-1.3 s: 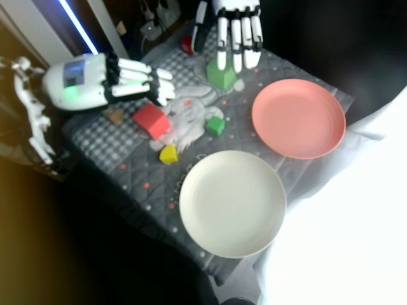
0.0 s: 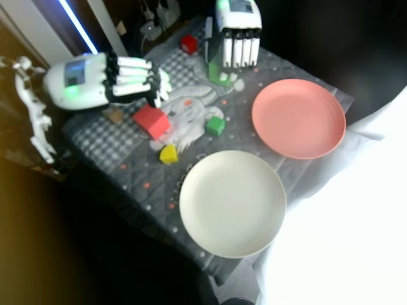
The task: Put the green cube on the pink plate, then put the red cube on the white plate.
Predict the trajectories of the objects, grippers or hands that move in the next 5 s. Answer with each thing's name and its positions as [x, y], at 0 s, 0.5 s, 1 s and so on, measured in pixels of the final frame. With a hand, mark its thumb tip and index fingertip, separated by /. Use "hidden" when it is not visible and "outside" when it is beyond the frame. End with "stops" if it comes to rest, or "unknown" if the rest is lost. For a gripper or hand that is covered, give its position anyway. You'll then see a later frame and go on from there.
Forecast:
large light green cube: [221, 72] [247, 68] [273, 64] [293, 86] [296, 97] [293, 102] stops
large red cube: [151, 121] [151, 121] [151, 121] [151, 121] [151, 121] [151, 121] [152, 121] [152, 122] [153, 123] [160, 119] [177, 120]
left robot hand: [146, 84]/[168, 80] [147, 85]/[169, 81] [148, 85]/[170, 81] [149, 86]/[170, 83] [149, 86]/[171, 84] [150, 87]/[173, 83] [149, 91]/[173, 88] [148, 100]/[172, 100] [146, 108]/[170, 112] [154, 105]/[178, 111] [170, 104]/[194, 109]
right robot hand: [207, 62]/[223, 79] [230, 62]/[252, 75] [253, 62]/[282, 71] [272, 84]/[302, 95] [277, 96]/[305, 109] [263, 81]/[318, 96] [254, 72]/[326, 89] outside outside outside outside

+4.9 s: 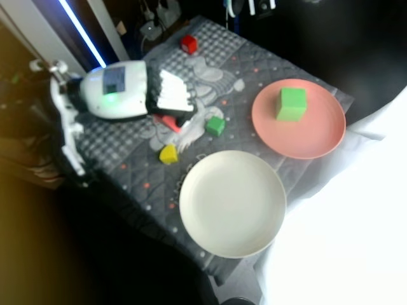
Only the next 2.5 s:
large red cube: [172, 116] [195, 137] [214, 169] [227, 192] hidden [235, 185]
left robot hand: [165, 100]/[189, 105] [189, 119]/[214, 123] [211, 151]/[238, 154] [225, 174]/[253, 177] [231, 172]/[264, 178] [234, 162]/[268, 167]

